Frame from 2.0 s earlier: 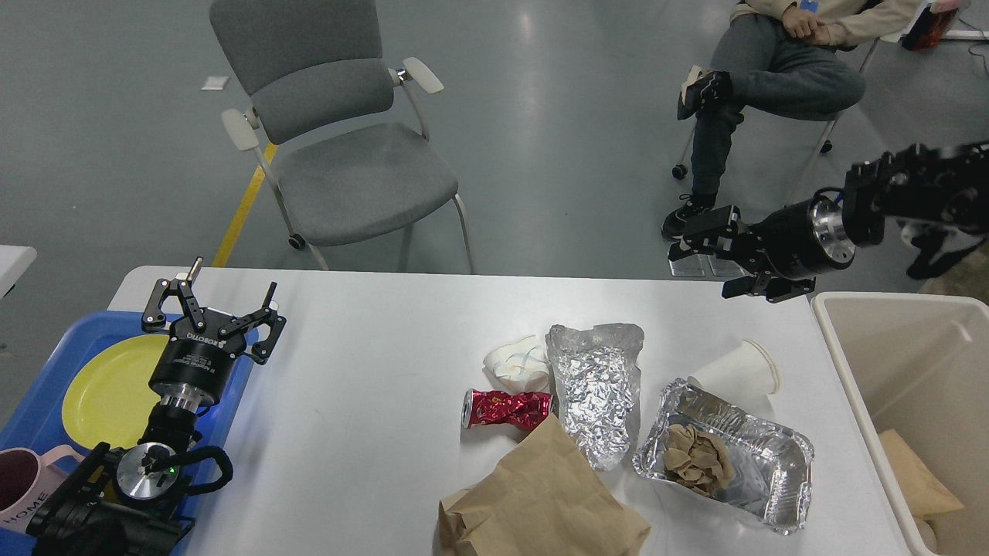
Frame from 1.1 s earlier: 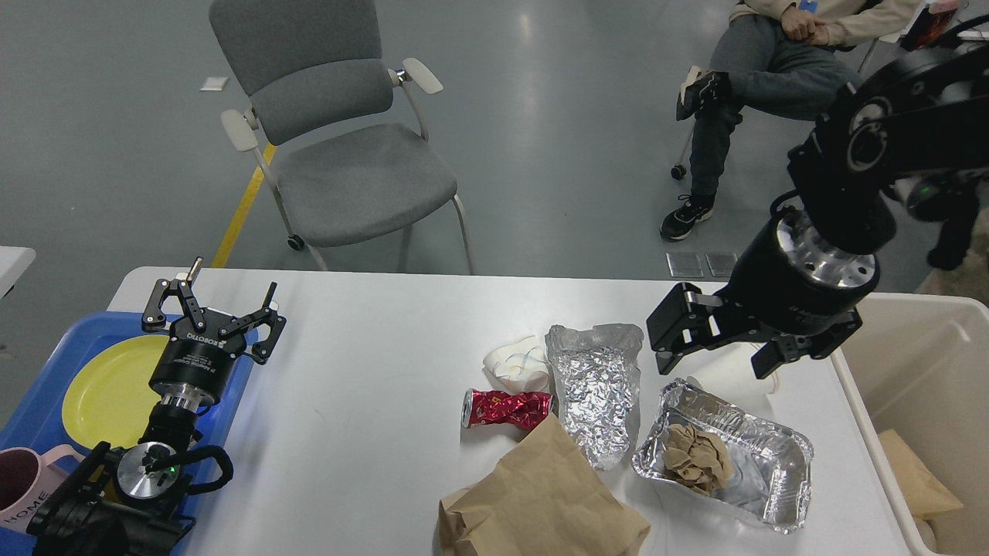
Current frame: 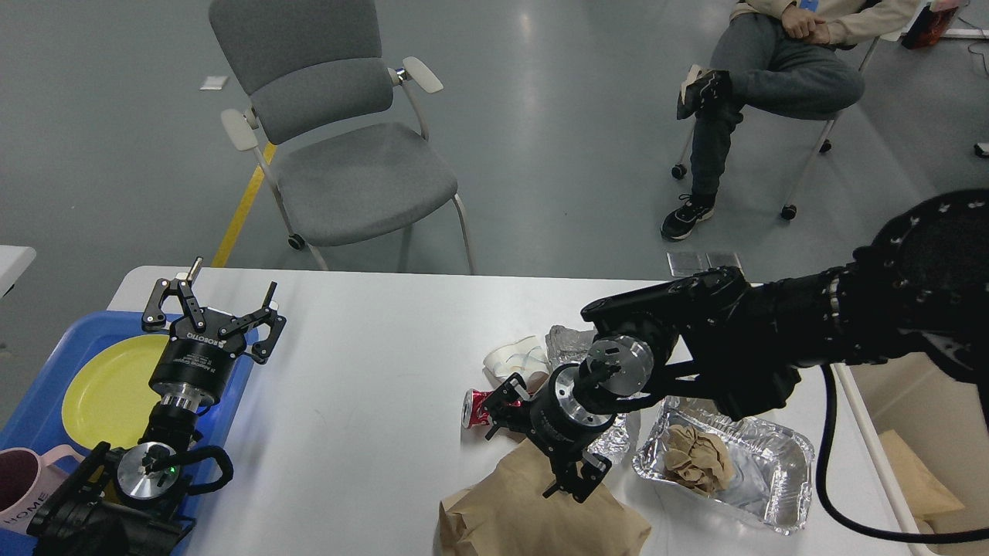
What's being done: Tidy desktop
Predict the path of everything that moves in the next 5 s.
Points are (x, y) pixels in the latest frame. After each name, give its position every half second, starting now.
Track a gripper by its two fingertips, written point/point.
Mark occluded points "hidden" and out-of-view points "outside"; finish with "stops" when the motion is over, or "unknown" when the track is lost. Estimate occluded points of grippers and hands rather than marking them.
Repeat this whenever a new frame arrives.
brown paper bag: (542, 504) (547, 516) (550, 526) (549, 531) (571, 521) (620, 494) (707, 422) (808, 327) (895, 363) (959, 411) (948, 460)
robot's right gripper: (482, 444)/(534, 495) (485, 458)/(530, 505) (506, 512)/(506, 512) (506, 518)/(506, 518) (516, 501)/(516, 501) (568, 472)/(568, 472) (662, 368)/(662, 368) (769, 296)/(769, 296) (983, 291)/(983, 291) (973, 395)/(973, 395) (949, 447)/(954, 450)

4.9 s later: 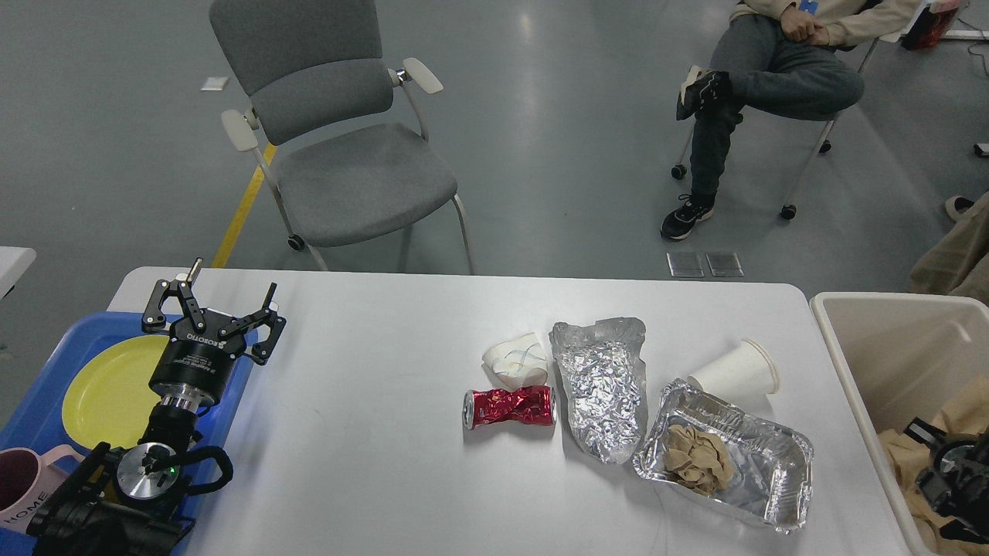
brown paper bag: (949, 460) (946, 460) (932, 467) (921, 468) stops
aluminium foil tray: (725, 456) (725, 456) (725, 456) (725, 456) (725, 456) (725, 456) (725, 456) (725, 456) (725, 456) (727, 457) (743, 466)
crumpled brown paper: (697, 459) (697, 459) (697, 459) (697, 459) (697, 459) (697, 459) (697, 459) (697, 459) (697, 459) (701, 460) (718, 466)
robot's right gripper: (953, 447)/(953, 447) (923, 425)/(987, 468) (922, 417)/(987, 459) (883, 324)/(961, 349) (760, 319)/(852, 322) (753, 345)/(845, 348) (808, 408)/(889, 427) (796, 453)/(864, 482) (765, 476)/(825, 507) (789, 497)/(789, 497) (807, 510)/(807, 510)

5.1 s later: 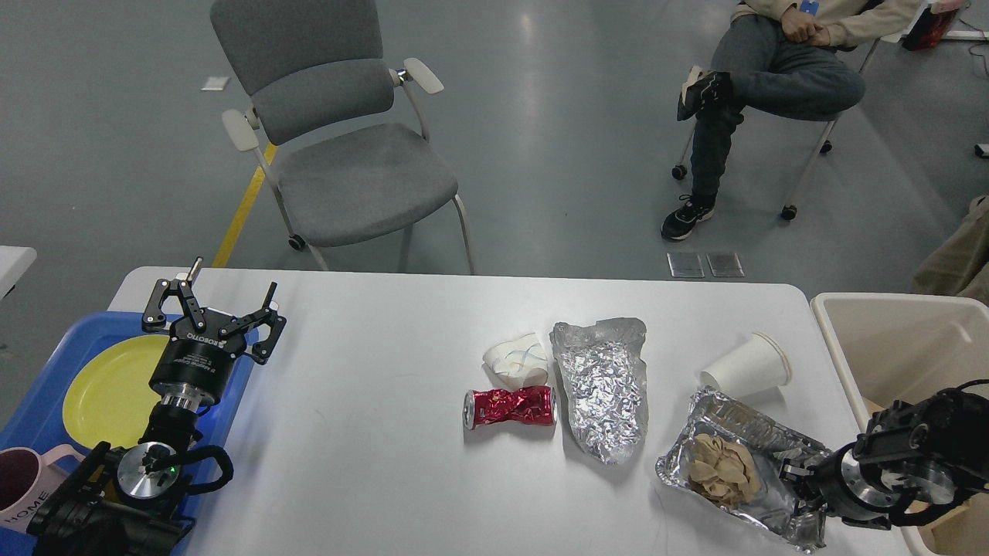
aluminium foil tray: (746, 468) (764, 438) (801, 381) (871, 359) (959, 350) (950, 418) (938, 458) (929, 487) stops
crumpled brown paper: (722, 468) (735, 434) (766, 370) (832, 350) (941, 344) (923, 408) (906, 434) hidden hidden hidden hidden
robot's right gripper: (806, 512)/(806, 512) (822, 510)/(822, 510) (889, 429)/(889, 429) (957, 406)/(957, 406) outside outside outside (957, 483)/outside (953, 428)/outside (843, 304)/(934, 320) (742, 325)/(843, 325)

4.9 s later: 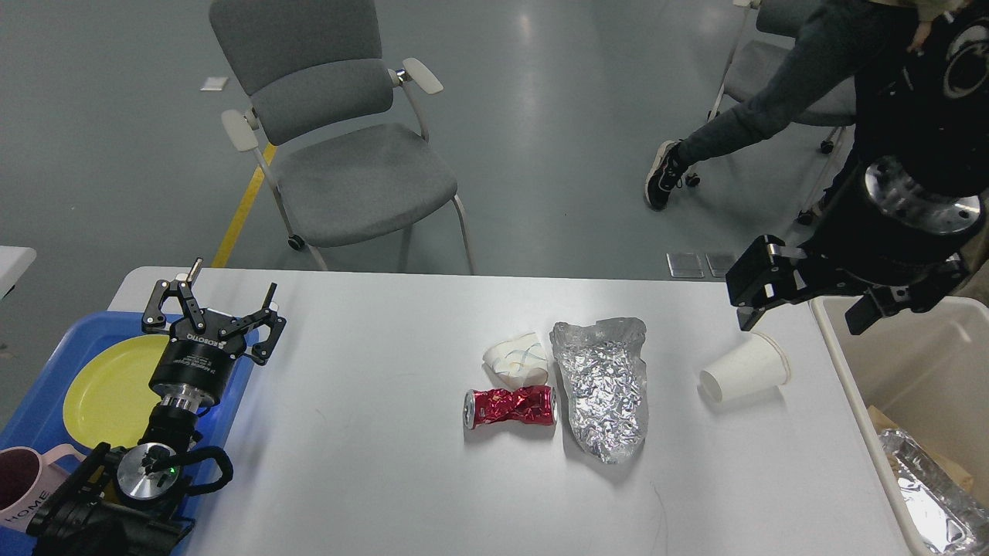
crinkled foil sheet: (600, 388) (600, 388) (600, 388) (600, 388) (600, 388) (610, 391) (617, 389) (666, 353) (736, 332) (893, 297) (983, 349)
robot's right gripper: (750, 322)/(851, 322) (713, 338)/(811, 337) (641, 348)/(717, 351) (614, 372)/(674, 376) (638, 391)/(679, 392) (655, 403)/(655, 403) (656, 406)/(656, 406) (719, 360)/(719, 360) (779, 347)/(779, 347) (943, 317)/(943, 317) outside

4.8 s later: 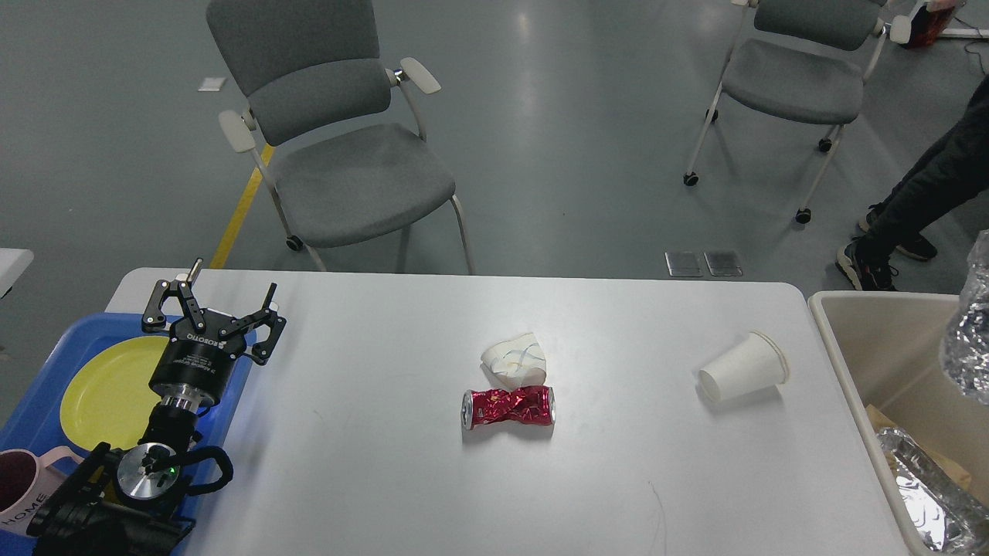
crinkled foil sheet: (987, 317) (971, 404) (955, 469) (944, 466) (926, 463) (911, 465) stops
robot's right gripper: outside outside outside (956, 483)/outside (956, 465)/outside (952, 336)/outside (825, 280)/(915, 287) (754, 353)/(850, 352) (748, 325)/(840, 336) (744, 311)/(789, 364) (725, 337)/(759, 388)

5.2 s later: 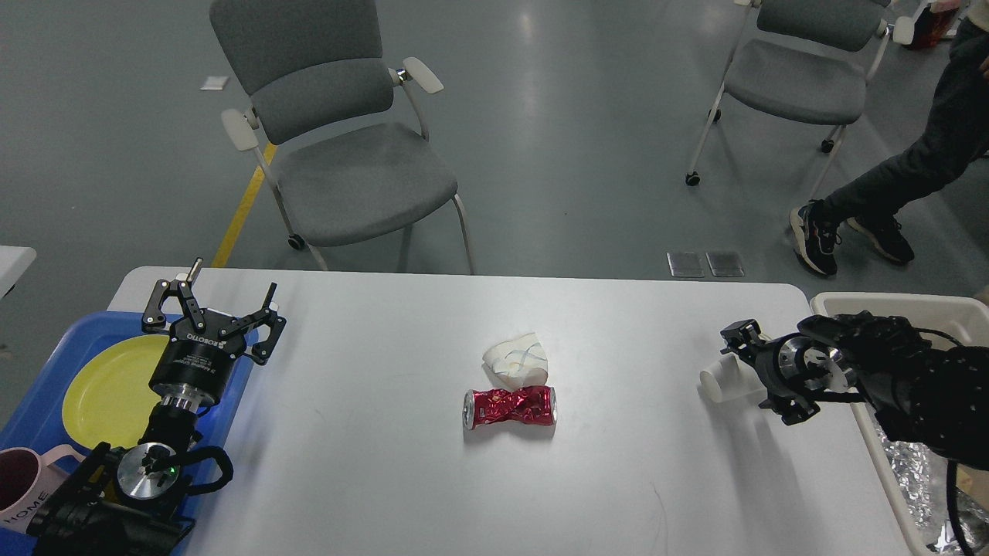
white paper cup: (745, 368) (748, 376) (752, 383) (754, 384) (798, 350) (855, 336) (869, 360) (987, 386) (983, 472) (958, 495) (934, 498)
robot's right gripper: (727, 353)/(763, 402) (738, 342)/(766, 392) (743, 359)/(765, 390) (757, 374)/(757, 374) (797, 340)/(797, 340) (847, 327)/(847, 327) (856, 341)/(856, 341) outside outside (955, 465)/outside (946, 452)/outside

